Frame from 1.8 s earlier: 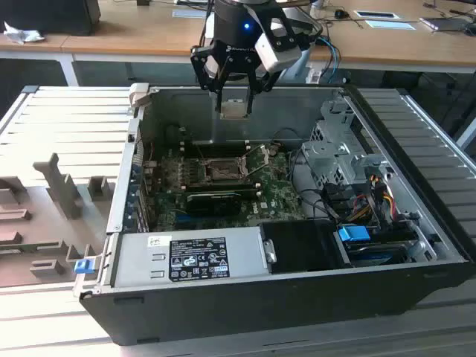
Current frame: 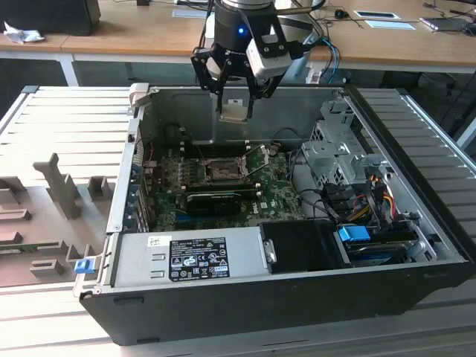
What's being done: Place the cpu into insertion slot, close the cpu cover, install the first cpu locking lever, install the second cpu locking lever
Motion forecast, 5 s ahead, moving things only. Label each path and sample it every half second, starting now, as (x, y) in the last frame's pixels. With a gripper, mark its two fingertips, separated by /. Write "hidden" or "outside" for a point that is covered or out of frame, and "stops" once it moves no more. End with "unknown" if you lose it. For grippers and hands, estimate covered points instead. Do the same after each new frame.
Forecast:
silver CPU chip: (234, 113) (234, 114) (234, 114) (234, 114) (234, 115) (233, 115) (230, 116) (226, 116) (224, 116) stops
gripper: (248, 120)/(222, 117) (248, 120)/(222, 117) (248, 121)/(223, 117) (248, 121)/(223, 117) (248, 122)/(223, 117) (248, 122)/(223, 118) (244, 123)/(219, 118) (240, 123)/(215, 119) (237, 124)/(213, 119) stops

